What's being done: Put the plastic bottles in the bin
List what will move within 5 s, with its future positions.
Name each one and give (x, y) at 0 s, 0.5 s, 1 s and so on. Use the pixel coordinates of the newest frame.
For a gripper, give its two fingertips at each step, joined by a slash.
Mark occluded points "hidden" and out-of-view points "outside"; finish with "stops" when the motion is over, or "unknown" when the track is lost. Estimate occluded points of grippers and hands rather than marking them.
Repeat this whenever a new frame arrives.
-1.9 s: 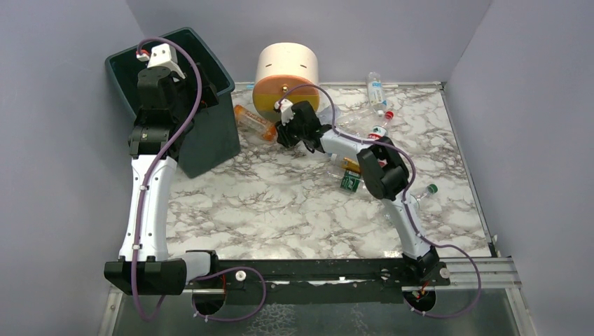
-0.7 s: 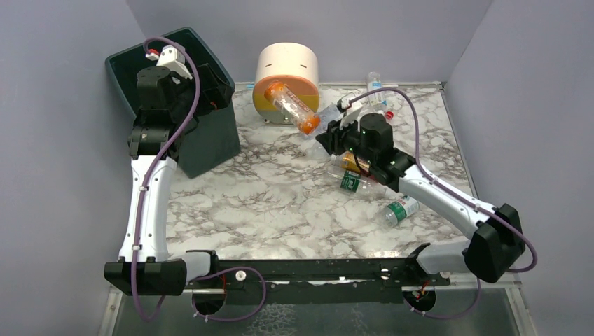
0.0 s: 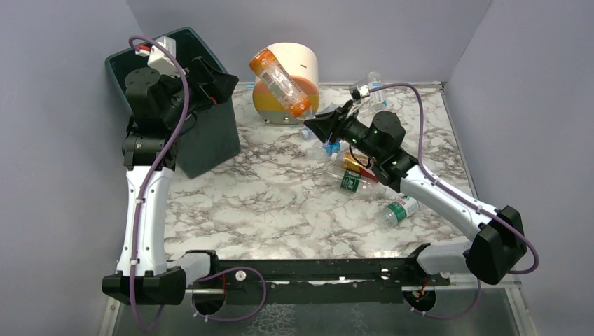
orange-labelled bottle: (281, 84) (266, 79) (256, 74) (252, 75) (249, 78) (249, 79) (247, 77) (234, 56) (197, 53) (175, 66) (180, 92)
left gripper: (239, 79)/(201, 58) (243, 74)/(196, 61) (251, 78)/(201, 66) (262, 79)/(217, 69) (271, 80)/(233, 72) (271, 79)/(237, 72) (268, 78)/(237, 69) (255, 58)/(224, 50) (218, 60)/(189, 55) (192, 60)/(163, 57) (202, 53)/(175, 42)
right gripper: (304, 123)/(313, 114) (291, 120)/(300, 111) (283, 117)/(291, 108) (278, 118)/(286, 110) (276, 121)/(283, 113) (276, 125)/(282, 116) (275, 130)/(281, 120) (277, 140)/(285, 129) (281, 147)/(289, 136) (283, 152)/(293, 141) (290, 149)/(302, 148)

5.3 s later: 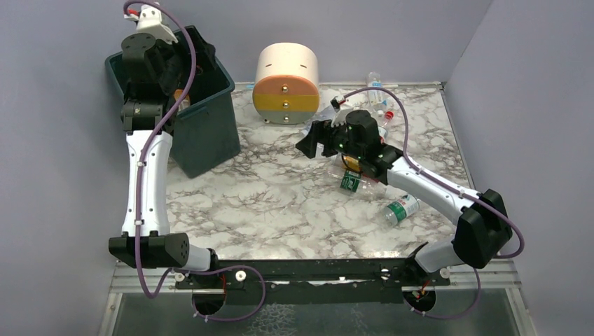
clear bottle with dark green label: (355, 183) (355, 183) (355, 185) (357, 189) (360, 196) (362, 201) stops
left gripper: (214, 48)/(192, 26) (267, 75)/(242, 49) (270, 82)/(246, 56) (270, 83)/(246, 56) (271, 83)/(247, 56) (271, 84)/(248, 58) (274, 90)/(251, 63) (277, 97)/(255, 69) (278, 100)/(258, 72) stops
right gripper: (296, 146)/(311, 156) (322, 164)/(324, 136) (327, 178)/(325, 149) (327, 184)/(323, 156) (325, 185)/(321, 156) (334, 186)/(346, 174) (346, 196)/(374, 209) (346, 201)/(371, 224) (343, 195)/(363, 222) (344, 201)/(363, 224) (350, 207)/(367, 223)

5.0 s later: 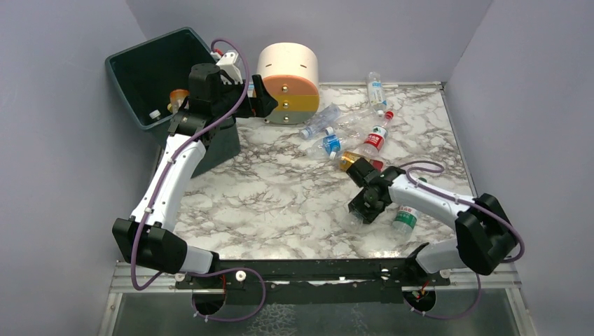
clear bottle with dark green label: (363, 205) (357, 169) (349, 134) (325, 124) (299, 120) (292, 114) (291, 113) (290, 111) (282, 100) (245, 69) (197, 60)
left gripper: (278, 103)/(257, 75) (283, 103)/(258, 73) (288, 100)/(257, 70) (301, 100)/(271, 77) (314, 107)/(289, 90) (314, 109)/(285, 93) (312, 108)/(283, 97) (310, 103)/(281, 93) (301, 88)/(274, 81) (262, 53)/(237, 50) (206, 33)/(183, 33)
right gripper: (350, 207)/(367, 223) (342, 185)/(362, 196) (333, 160)/(354, 168) (310, 147)/(331, 160) (285, 144)/(307, 160) (277, 140)/(301, 157) (275, 141)/(298, 159) (278, 147)/(299, 167) (287, 159)/(306, 180) (294, 170)/(311, 190) (296, 172)/(313, 191)

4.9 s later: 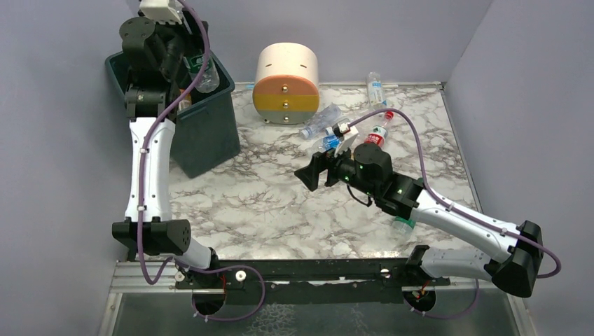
clear bottle with dark green label: (197, 56) (196, 77) (201, 95) stops
left gripper: (207, 32)/(184, 35) (202, 39)/(179, 23) (226, 58)/(203, 36) (262, 84)/(240, 60) (293, 109)/(273, 83) (304, 122)/(287, 95) (306, 124)/(292, 97) (310, 126)/(295, 99) stops
right gripper: (295, 173)/(312, 191) (301, 170)/(316, 190) (318, 164)/(332, 171) (342, 157)/(356, 144) (361, 151)/(374, 124) (360, 154)/(376, 138) (355, 162)/(374, 168) (350, 171)/(369, 182) (343, 180)/(363, 186) (343, 188)/(362, 189) (343, 187)/(363, 187)

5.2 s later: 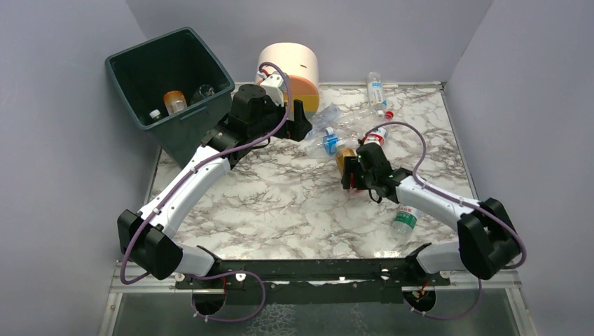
amber tea bottle: (350, 167) (351, 142) (350, 116) (345, 97) (336, 84) (321, 87) (313, 84) (304, 84) (301, 86) (293, 84) (264, 69)
left gripper: (312, 126)/(299, 99) (316, 127)/(300, 99) (322, 105)/(296, 76) (327, 92)/(298, 67) (329, 86)/(304, 67) (326, 85)/(299, 65) (323, 83)/(293, 62) (321, 83)/(290, 64) (319, 85)/(289, 66) (312, 82)/(285, 65) (281, 64)/(257, 53)
right gripper: (343, 187)/(363, 187) (343, 164)/(366, 170) (339, 139)/(362, 145) (332, 122)/(354, 132) (323, 111)/(344, 125) (309, 114)/(330, 125) (300, 111)/(322, 123) (291, 112)/(314, 125) (288, 114)/(308, 134) (292, 117)/(306, 143) (304, 129)/(316, 155)

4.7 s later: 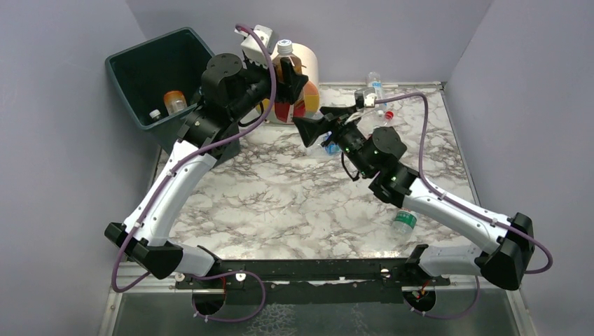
green-capped bottle with green and white label: (408, 213) (408, 213) (408, 213) (408, 213) (408, 213) (408, 213) (406, 213) (400, 214) (393, 216) (383, 217) (371, 201)
amber tea bottle: (288, 82) (248, 60) (224, 68) (200, 75) hidden hidden hidden hidden hidden hidden hidden
dark green bin: (176, 100) (176, 100) (176, 100) (176, 100) (177, 100) (178, 101) (180, 101) (181, 102) (182, 102) (185, 103) (189, 105)
left gripper: (307, 79)/(283, 64) (263, 53)/(239, 46) (230, 49)/(207, 33) (197, 46)/(175, 21) (208, 57)/(181, 29) (234, 72)/(206, 47) (250, 82)/(222, 58) (253, 84)/(224, 59) (255, 85)/(227, 61) (262, 88)/(236, 63) (265, 89)/(243, 62)
right gripper: (294, 119)/(307, 146) (311, 136)/(323, 161) (320, 147)/(335, 163) (329, 159)/(348, 165) (347, 167)/(372, 175) (367, 182)/(400, 196) (378, 194)/(415, 212) (375, 202)/(409, 221) (371, 211)/(403, 230) (365, 217)/(391, 232) (354, 204)/(379, 214)

